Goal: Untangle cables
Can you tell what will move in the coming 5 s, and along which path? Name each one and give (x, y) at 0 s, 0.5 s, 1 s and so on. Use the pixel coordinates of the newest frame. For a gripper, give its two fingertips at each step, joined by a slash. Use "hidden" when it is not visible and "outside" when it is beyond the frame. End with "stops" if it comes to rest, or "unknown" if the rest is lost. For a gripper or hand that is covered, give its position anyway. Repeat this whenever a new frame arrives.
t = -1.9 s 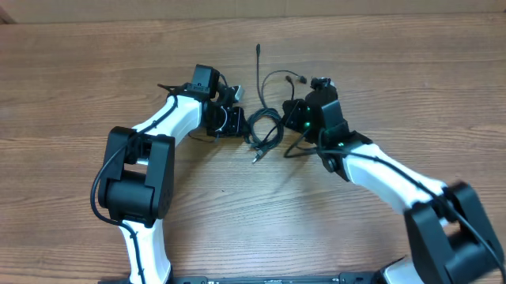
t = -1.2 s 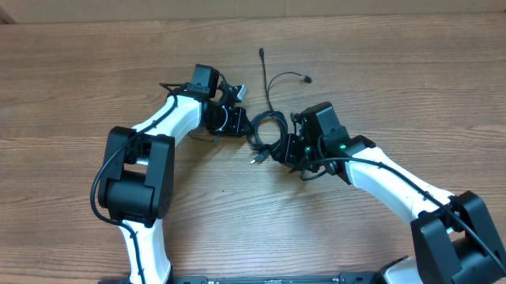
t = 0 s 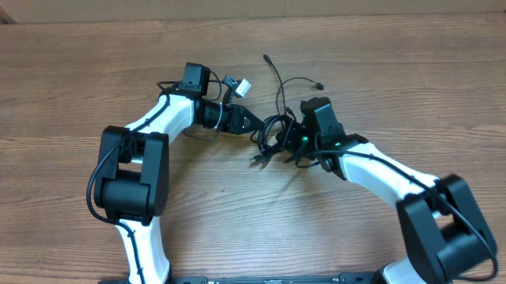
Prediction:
black cable bundle: (276, 127) (274, 129) (268, 117) (271, 116) (272, 117) (276, 118) (278, 119) (281, 119) (285, 120) (289, 123) (289, 123)
robot's left gripper: (263, 125)/(264, 125) (263, 125)/(265, 125) (265, 124)/(268, 125) (264, 126)/(267, 126) (265, 126)/(267, 127) (271, 129)/(271, 129) (269, 129)/(271, 130) (271, 130)/(273, 131) (261, 126)/(264, 127) (253, 128)/(258, 128) (258, 135)/(264, 136)
robot's right gripper: (278, 137)/(278, 138) (271, 131)/(277, 134) (281, 114)/(298, 128) (288, 141)/(306, 156) (285, 142)/(302, 153) (268, 151)/(288, 154) (269, 144)/(291, 151) (274, 140)/(298, 151) (293, 139)/(317, 159) (310, 151)/(341, 169) (291, 138)/(324, 148)

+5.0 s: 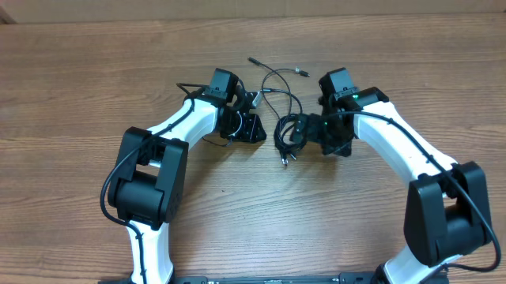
black cable bundle: (289, 123) (288, 123) (288, 125) (283, 135) (276, 146) (276, 150) (276, 152) (276, 153) stops
robot's left gripper: (258, 135)/(264, 136) (241, 132)/(247, 131) (229, 130)/(236, 128) (229, 130)/(237, 127) (235, 132)/(242, 129) (253, 144)/(261, 143) (255, 147)/(262, 145) (253, 147)/(259, 146) (252, 157)/(257, 157) (252, 162)/(256, 161) (252, 163)/(256, 162)
robot's right gripper: (291, 138)/(324, 148) (276, 128)/(287, 129) (278, 143)/(288, 144) (260, 155)/(269, 156) (255, 157)/(265, 159) (270, 171)/(281, 175) (270, 171)/(281, 176) (270, 171)/(281, 176) (270, 171)/(281, 176) (271, 175)/(285, 181) (288, 173)/(308, 177)

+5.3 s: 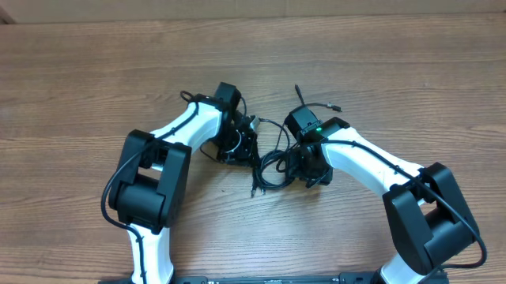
black cable bundle: (279, 157) (280, 158) (281, 159) (281, 155) (281, 152) (286, 157) (290, 162) (295, 166) (291, 164) (288, 161) (285, 159)
robot's left gripper: (254, 165)/(260, 165) (256, 169)/(259, 168) (260, 166)/(260, 166) (256, 143)/(256, 143) (256, 135)/(256, 134) (264, 149)/(265, 149) (265, 162)/(276, 163) (271, 173)/(282, 173) (277, 174)/(277, 174) (274, 152)/(274, 152) (269, 153)/(269, 153)
robot's right gripper: (290, 177)/(311, 180) (285, 172)/(307, 174) (291, 168)/(313, 169) (291, 168)/(315, 168) (289, 169)/(314, 166) (284, 173)/(317, 173) (298, 160)/(316, 164) (308, 182)/(318, 184) (306, 181)/(320, 183) (297, 149)/(316, 154) (301, 141)/(318, 149)

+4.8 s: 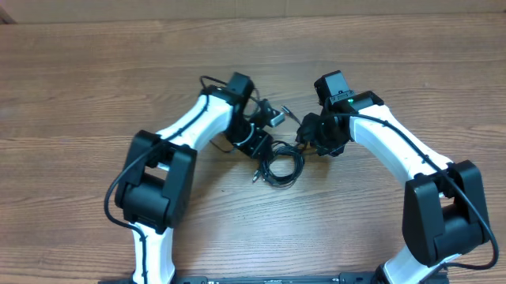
black cable bundle: (285, 159) (283, 158) (281, 156) (279, 155) (274, 155) (269, 154) (273, 155) (278, 156) (282, 157) stops
robot's left gripper: (271, 156)/(271, 156) (271, 150)/(271, 150) (274, 149)/(274, 149) (276, 148)/(276, 148) (278, 140)/(278, 140) (267, 141)/(268, 141) (267, 143)/(267, 143) (278, 147)/(278, 147) (280, 148)/(280, 148) (290, 153)/(290, 153) (292, 154)/(292, 154)
robot's right gripper: (299, 140)/(317, 147) (286, 145)/(303, 152) (287, 144)/(298, 151) (285, 140)/(298, 149) (290, 160)/(304, 168) (292, 158)/(306, 168) (292, 147)/(297, 153) (292, 148)/(294, 152) (292, 146)/(296, 154) (292, 145)/(297, 155) (288, 147)/(292, 156)

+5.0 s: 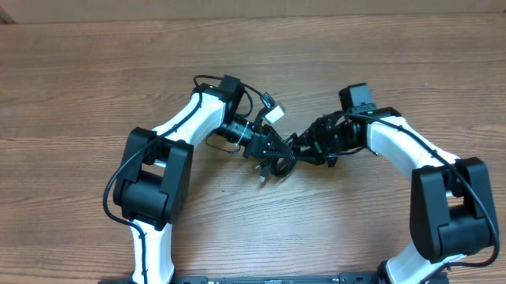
black cable bundle: (285, 159) (285, 159) (290, 155) (291, 152) (290, 150) (291, 148) (294, 145) (296, 146) (299, 150) (301, 153) (301, 155)
robot's left gripper: (292, 154)/(292, 154) (292, 156)/(292, 157) (275, 159)/(283, 167) (268, 152)/(278, 158) (255, 153)/(266, 157) (254, 154)/(265, 158) (254, 154)/(266, 159) (247, 151)/(263, 155) (230, 151)/(249, 152) (250, 140)/(274, 155) (268, 136)/(287, 151)
robot's right gripper: (288, 147)/(292, 156) (288, 152)/(289, 152) (289, 151)/(289, 151) (287, 151)/(287, 151) (284, 145)/(284, 145) (291, 138)/(291, 138) (309, 129)/(309, 129) (318, 144)/(318, 144) (320, 149)/(321, 149) stops

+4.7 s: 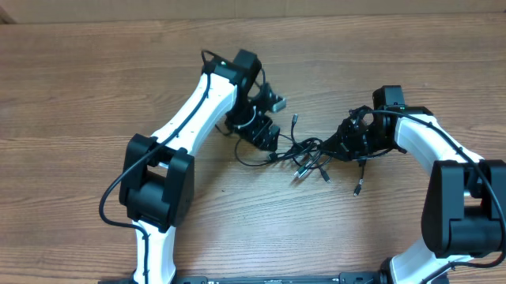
black cable bundle: (302, 155) (301, 155) (299, 155) (289, 148) (283, 144) stops
robot's left gripper: (254, 137)/(275, 149) (285, 143)/(301, 162) (295, 155)/(296, 157) (277, 140)/(277, 140) (266, 136)/(266, 136) (271, 137)/(271, 137) (272, 139)/(272, 139) (272, 139)/(272, 139) (273, 140)/(273, 140) (274, 140)/(274, 140) (271, 144)/(271, 144)
robot's right gripper: (320, 150)/(320, 150) (320, 150)/(320, 150) (320, 150)/(320, 150) (326, 160)/(333, 167) (331, 133)/(353, 151) (315, 108)/(320, 114) (292, 130)/(298, 135) (285, 133)/(290, 139) (282, 131)/(287, 136) (284, 134)/(284, 134) (291, 124)/(291, 124)

